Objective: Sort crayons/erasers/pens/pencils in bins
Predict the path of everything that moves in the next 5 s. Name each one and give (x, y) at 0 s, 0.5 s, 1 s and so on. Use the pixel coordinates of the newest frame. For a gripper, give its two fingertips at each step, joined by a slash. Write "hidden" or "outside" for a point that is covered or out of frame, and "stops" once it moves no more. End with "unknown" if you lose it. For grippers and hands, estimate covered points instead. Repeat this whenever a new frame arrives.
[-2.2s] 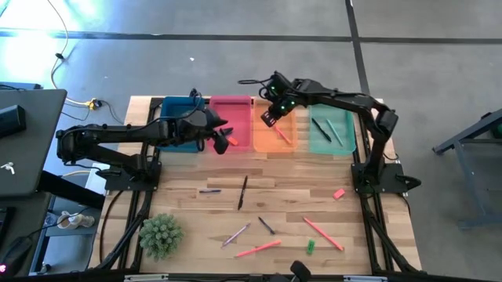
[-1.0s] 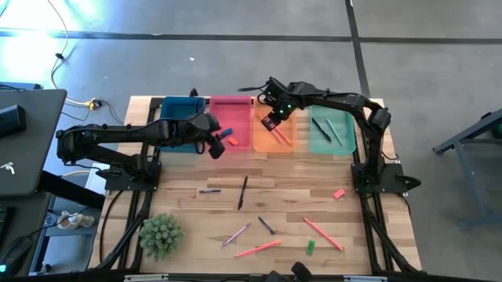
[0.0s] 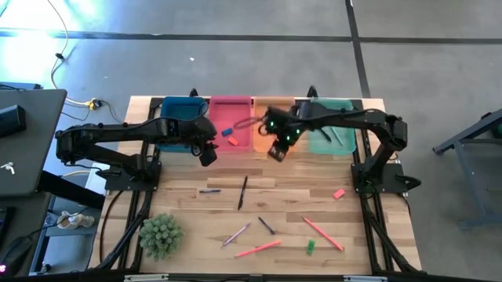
pink pencil: (323, 233) (323, 233) (323, 233) (323, 233) (323, 233) (323, 233) (323, 233) (323, 233) (323, 231) (324, 229) (315, 217)
robot's right gripper: (277, 149)/(279, 146) (292, 186)/(295, 182) (307, 211)/(308, 206) (321, 218)/(323, 213) (332, 227)/(335, 222) (331, 233)/(337, 226) (326, 240)/(331, 234) (329, 242)/(335, 237) (333, 239)/(334, 238) (331, 237)/(331, 237) (312, 221)/(312, 221)

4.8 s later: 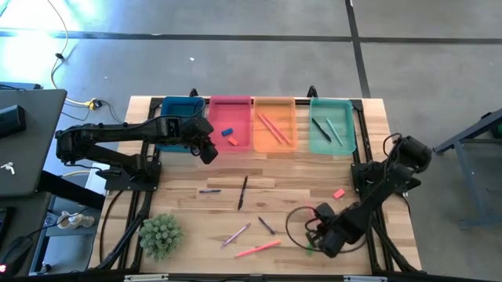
pink pencil: (324, 228) (301, 201) (279, 160) (269, 125) (275, 115) (280, 123) (279, 126) (276, 128) stops
robot's left gripper: (211, 139)/(215, 145) (212, 138)/(215, 144) (217, 132)/(219, 139) (217, 123)/(220, 130) (217, 126)/(222, 131) (215, 139)/(220, 144) (212, 158)/(216, 164) (205, 181)/(207, 188) (206, 189)/(207, 196) (210, 189)/(211, 197) (211, 191)/(211, 192)
robot's right gripper: (321, 230)/(321, 230) (301, 202)/(301, 202) (280, 167)/(280, 167) (265, 134)/(265, 134) (272, 114)/(272, 114) (279, 127)/(279, 127) (280, 131)/(280, 131) (280, 134)/(283, 131) (281, 125)/(284, 122) stops

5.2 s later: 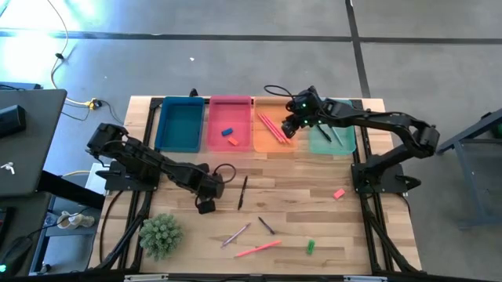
robot's left gripper: (211, 191)/(211, 191) (208, 172)/(208, 172) (191, 134)/(191, 134) (187, 127)/(187, 127) (186, 129)/(186, 129) (188, 131)/(188, 131) (188, 130)/(189, 131) (187, 128)/(191, 132) (191, 121)/(196, 125) (205, 128)/(210, 132) (215, 149)/(220, 153)
robot's right gripper: (282, 122)/(285, 119) (288, 116)/(291, 113) (287, 117)/(290, 115) (285, 121)/(288, 118) (282, 129)/(286, 127) (289, 153)/(293, 151) (298, 177)/(303, 175) (316, 187)/(321, 185) (327, 192)/(333, 191) (339, 192)/(344, 190) (345, 186)/(350, 183)

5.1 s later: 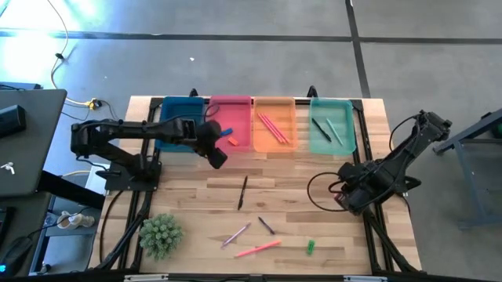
robot's left gripper: (216, 153)/(221, 158) (217, 163)/(221, 168) (217, 163)/(222, 168) (217, 161)/(222, 166) (218, 161)/(223, 166) (218, 159)/(222, 165) (218, 159)/(222, 165) (216, 158)/(221, 163) (213, 149)/(218, 154) (210, 139)/(214, 144) (209, 135)/(212, 140)
robot's right gripper: (345, 186)/(349, 182) (342, 188)/(344, 183) (340, 198)/(340, 192) (339, 201)/(338, 195) (338, 198)/(337, 192) (339, 198)/(337, 193) (340, 198)/(338, 192) (338, 197)/(337, 194) (334, 201)/(334, 198) (311, 207)/(311, 204) (278, 180)/(278, 177)

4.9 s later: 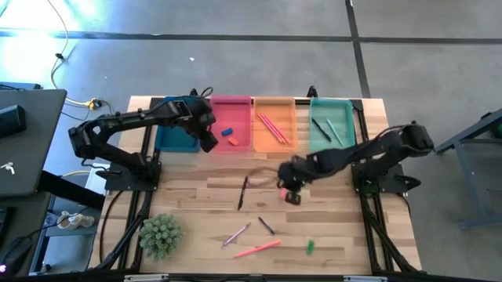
robot's left gripper: (210, 137)/(213, 141) (208, 133)/(212, 138) (212, 129)/(216, 134) (213, 128)/(216, 134) (213, 128)/(216, 134) (213, 128)/(216, 134) (213, 128)/(216, 134) (213, 128)/(216, 133) (212, 128)/(215, 133) (207, 120)/(211, 126) (205, 119)/(209, 124)
robot's right gripper: (284, 188)/(284, 185) (274, 175)/(276, 172) (270, 190)/(279, 189) (266, 185)/(274, 184) (273, 193)/(281, 192) (274, 191)/(282, 190) (277, 193)/(285, 192) (282, 192)/(285, 192) (276, 190)/(279, 190) (258, 166)/(260, 166) (240, 125)/(242, 125)

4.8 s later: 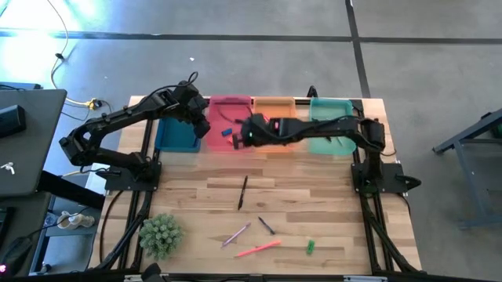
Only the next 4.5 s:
pink eraser: hidden (240, 121) hidden hidden (235, 138) stops
robot's left gripper: (206, 118)/(209, 124) (205, 120)/(208, 125) (205, 120)/(208, 125) (204, 121)/(207, 126) (202, 123)/(208, 128) (210, 133)/(215, 138) (216, 145)/(221, 150) (227, 159)/(232, 163) (233, 165)/(239, 167) (239, 164)/(244, 165)
robot's right gripper: (244, 140)/(246, 140) (240, 121)/(242, 121) (237, 137)/(239, 136) (237, 136)/(243, 134) (242, 130)/(249, 128) (260, 118)/(266, 114) (276, 114)/(281, 110) (291, 112)/(296, 107) (296, 116)/(300, 110) (296, 116)/(301, 111)

